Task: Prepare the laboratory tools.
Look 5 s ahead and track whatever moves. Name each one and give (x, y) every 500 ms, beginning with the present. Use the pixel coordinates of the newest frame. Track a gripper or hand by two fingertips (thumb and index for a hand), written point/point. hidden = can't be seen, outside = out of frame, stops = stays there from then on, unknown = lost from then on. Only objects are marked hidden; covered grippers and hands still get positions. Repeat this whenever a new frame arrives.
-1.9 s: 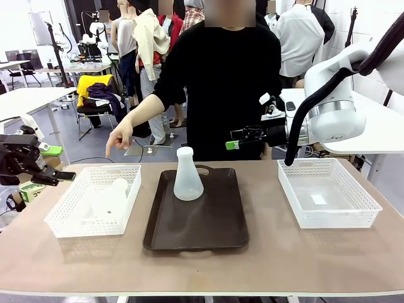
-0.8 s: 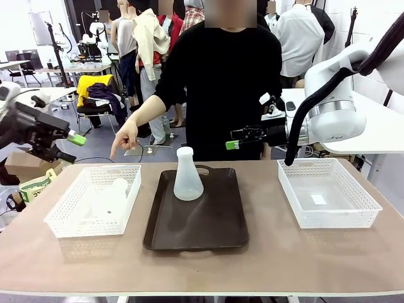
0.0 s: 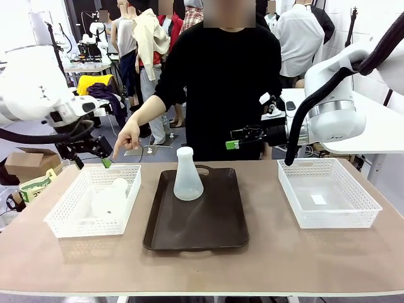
large translucent conical flask: (110, 199) (110, 199) (110, 199) (110, 199) (110, 199) (110, 200) (109, 200) (107, 201) (106, 201) (107, 200) (96, 192)
robot's left gripper: (108, 167)/(82, 168) (120, 175)/(95, 174) (127, 181)/(102, 182) (129, 184)/(105, 186) (129, 185)/(105, 187) (126, 190)/(110, 191) (124, 190)/(110, 191) (124, 191)/(110, 192) (124, 191)/(110, 192) (124, 190)/(111, 191) (122, 174)/(108, 176)

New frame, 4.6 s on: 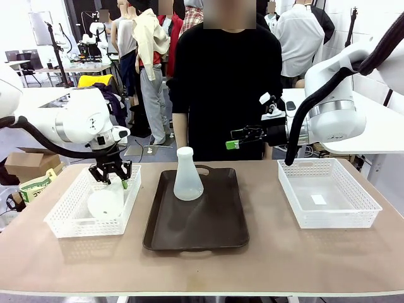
large translucent conical flask: (107, 200) (93, 189) (79, 179) (71, 173) (71, 172) (71, 172) (85, 157) (119, 151) (150, 145) (157, 170) (168, 188)
hand on the right: outside outside outside (221, 147)/(220, 161) (218, 150)/(218, 175) (221, 148)/(220, 172) stops
robot's left gripper: (126, 189)/(112, 190) (118, 170)/(103, 173) (94, 155)/(78, 158) (96, 161)/(80, 163) (96, 159)/(80, 161) (96, 159)/(81, 161) (118, 142)/(104, 144) (148, 133)/(139, 135) (174, 123)/(169, 125) (174, 127)/(169, 129) (195, 171)/(193, 170)

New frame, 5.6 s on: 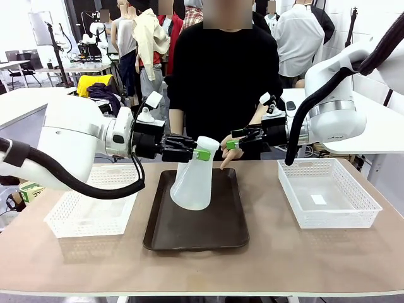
large translucent conical flask: (194, 179) (195, 181) (196, 193) (197, 201) (195, 198) (195, 201) (194, 204) (190, 205) stops
hand on the right: (222, 148)/(221, 169) (225, 144)/(223, 162) (235, 143)/(230, 157) outside outside outside outside outside outside outside outside
robot's left gripper: (210, 155)/(210, 149) (210, 156)/(210, 149) (212, 176)/(212, 168) (205, 183)/(207, 171) (201, 181)/(202, 170) (203, 187)/(204, 176) (203, 190)/(204, 178) (201, 198)/(202, 180) (194, 194)/(196, 176) stops

